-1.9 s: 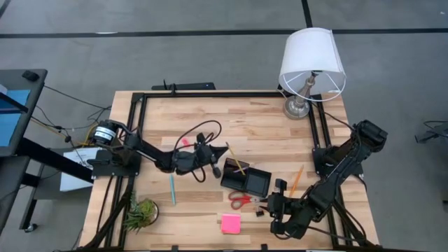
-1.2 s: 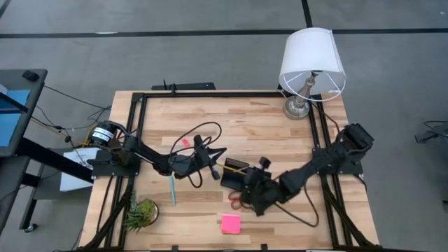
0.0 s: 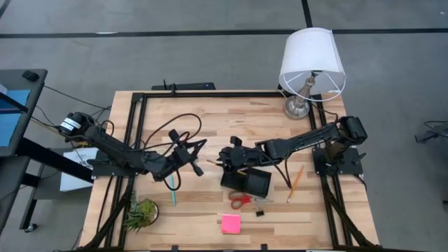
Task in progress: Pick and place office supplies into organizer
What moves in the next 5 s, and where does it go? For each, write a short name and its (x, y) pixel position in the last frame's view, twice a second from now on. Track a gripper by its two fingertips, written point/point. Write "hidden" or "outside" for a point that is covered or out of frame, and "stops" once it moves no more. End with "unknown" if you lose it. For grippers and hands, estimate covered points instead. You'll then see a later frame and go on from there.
yellow pencil: (227, 167) (225, 166) (224, 165) (223, 165) (226, 159) (229, 157) (230, 154) (232, 147) (233, 144) (235, 145) (237, 146)
black desk organizer: (246, 178) (245, 177) (244, 176) (244, 176) (244, 172) (245, 170) (246, 167) stops
robot's left gripper: (207, 139)/(207, 139) (207, 140)/(207, 140) (207, 141)/(207, 141) (206, 142)/(206, 142) (202, 147)/(202, 147) (200, 148)/(200, 148) (200, 148)/(200, 148) (200, 148)/(200, 148) (200, 148)/(200, 148) (200, 148)/(200, 148) (198, 158)/(198, 158)
robot's right gripper: (217, 164)/(217, 161) (213, 164)/(214, 160) (213, 161)/(213, 158) (207, 160)/(208, 159) (211, 152)/(211, 152) (217, 149)/(218, 148) (218, 143)/(219, 143) (220, 135)/(221, 134) (220, 136)/(221, 135) (221, 139)/(223, 136) (241, 168)/(242, 165)

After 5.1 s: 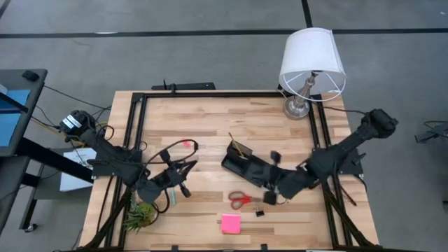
robot's right gripper: (252, 177)/(252, 174) (283, 212)/(282, 209) (292, 199)/(290, 197) (289, 202)/(287, 200) (287, 202)/(285, 199) (290, 199)/(288, 197) (288, 204)/(285, 202) (291, 202)/(288, 200) (289, 200)/(288, 199) (265, 194)/(265, 194) (244, 157)/(244, 156)

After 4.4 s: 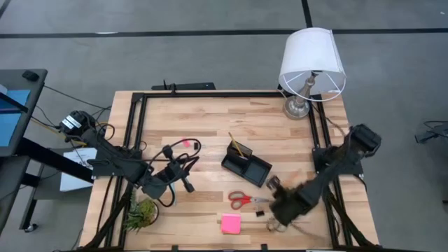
orange pencil: (287, 186) hidden hidden (236, 145) stops
teal pen: (172, 190) (172, 190) (172, 190) (172, 190) (172, 190) (172, 190) (172, 190) (178, 188) (181, 187) stops
robot's left gripper: (199, 157)/(199, 157) (203, 156)/(203, 156) (204, 157)/(204, 157) (204, 158)/(204, 158) (203, 158)/(203, 158) (189, 172)/(191, 176) (171, 179)/(174, 182) (172, 178)/(175, 180) (174, 168)/(177, 171) (181, 166)/(184, 169) (181, 168)/(184, 170)
robot's right gripper: (275, 197)/(275, 197) (247, 165)/(247, 165) (235, 143)/(235, 143) (231, 138)/(231, 138) (224, 139)/(226, 136) (219, 166)/(220, 161) (221, 176)/(222, 172) stops

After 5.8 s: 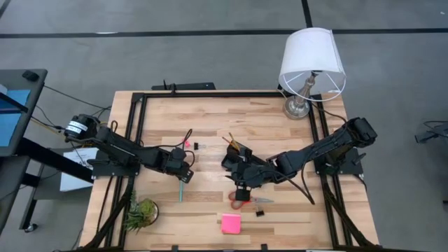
robot's left gripper: (182, 171)/(183, 172) (187, 172)/(188, 173) (196, 173)/(196, 173) (189, 170)/(192, 173) (184, 172)/(187, 173) (186, 175)/(188, 177) (185, 174)/(188, 175) (185, 175)/(188, 177) (184, 175)/(186, 177) (190, 175)/(190, 175) (214, 164)/(214, 164)
robot's right gripper: (226, 176)/(226, 171) (226, 176)/(227, 171) (227, 176)/(227, 171) (227, 176)/(227, 171) (227, 176)/(227, 171) (227, 176)/(227, 171) (227, 176)/(227, 171) (226, 172)/(227, 168) (228, 172)/(229, 168) (229, 172)/(229, 168) (251, 190)/(252, 186)

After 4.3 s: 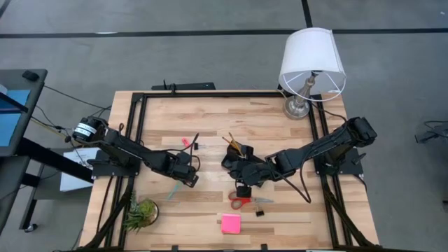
teal pen: (176, 188) (189, 185) hidden hidden hidden hidden (239, 150) stops
red-handled scissors: (248, 200) (248, 200) (248, 200) (248, 200) (248, 200) (248, 200) (248, 200) (248, 200) (247, 200) (242, 196) (228, 171)
black binder clip: (260, 213) (260, 213) (260, 213) (260, 213) (260, 213) (260, 213) (260, 213) (260, 213) (260, 213) (258, 215) (253, 223)
robot's left gripper: (185, 175)/(185, 176) (204, 172)/(204, 172) (227, 147)/(227, 147) (251, 136)/(251, 136) (252, 144)/(252, 144) (248, 142)/(250, 148) (241, 161)/(242, 169) (233, 183)/(233, 189) (231, 188)/(232, 194) (228, 191)/(228, 192) (218, 155)/(218, 156)
robot's right gripper: (229, 172)/(229, 168) (238, 177)/(239, 173) (265, 207)/(265, 203) (267, 212)/(267, 208) stops

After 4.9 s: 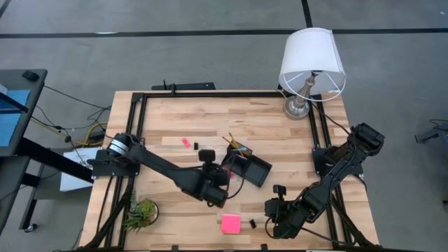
red-handled scissors: (228, 175) (225, 154) (224, 141) (227, 143) (230, 148) (229, 144) (230, 148) stops
robot's left gripper: (218, 165)/(218, 165) (221, 139)/(220, 140) (221, 133)/(221, 133) (229, 135)/(229, 135) (234, 139)/(231, 140) (232, 134)/(228, 137) (234, 144)/(231, 148) (223, 137)/(221, 141) (186, 136)/(189, 143) (193, 150)/(194, 158) (188, 149)/(191, 155)

